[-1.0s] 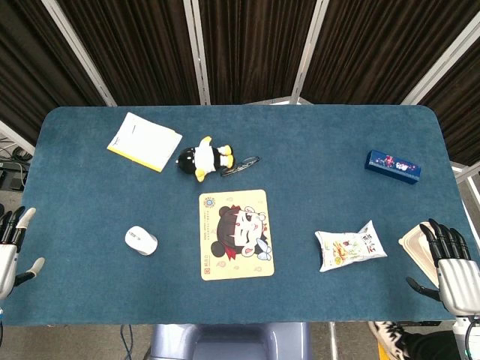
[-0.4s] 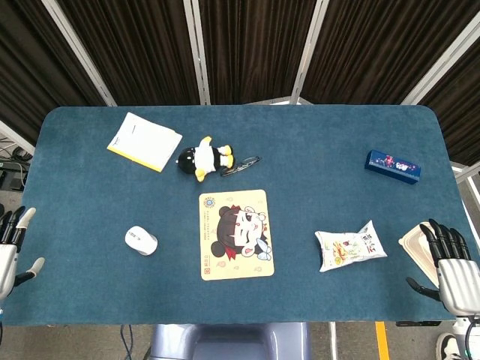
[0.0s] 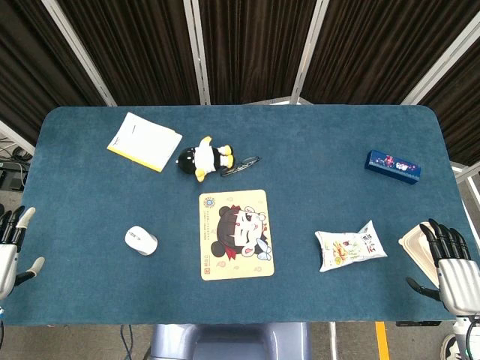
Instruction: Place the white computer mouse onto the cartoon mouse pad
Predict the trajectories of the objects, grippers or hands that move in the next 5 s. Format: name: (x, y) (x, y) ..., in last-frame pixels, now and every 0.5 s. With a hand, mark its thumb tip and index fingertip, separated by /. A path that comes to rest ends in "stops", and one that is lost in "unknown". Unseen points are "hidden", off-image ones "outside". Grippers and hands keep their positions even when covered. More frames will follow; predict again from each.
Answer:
white computer mouse: (141, 240) (141, 240) (141, 240) (141, 240) (141, 240) (141, 240) (142, 239) (152, 233) (188, 223) (224, 226) (240, 231)
left robot hand: (42, 259)/(33, 209) (49, 257)/(43, 207) (81, 244)/(95, 208) (102, 250)/(119, 216) (122, 253)/(143, 217) (129, 254)/(150, 222) (132, 250)/(153, 222) (141, 244)/(164, 218) (179, 232)/(205, 214) (214, 233)/(241, 221) (229, 237)/(256, 229)

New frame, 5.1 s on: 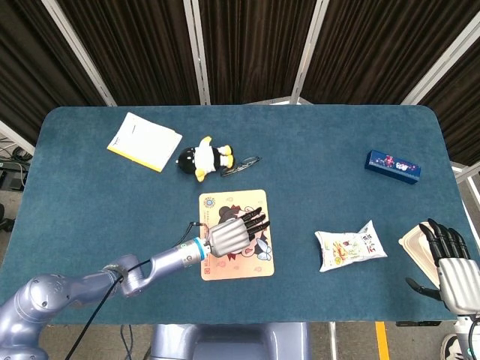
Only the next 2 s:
left robot hand: (232, 238)/(259, 230) (229, 242)/(271, 227) (218, 244)/(261, 223) (167, 233)/(197, 201) (74, 240)/(89, 190)

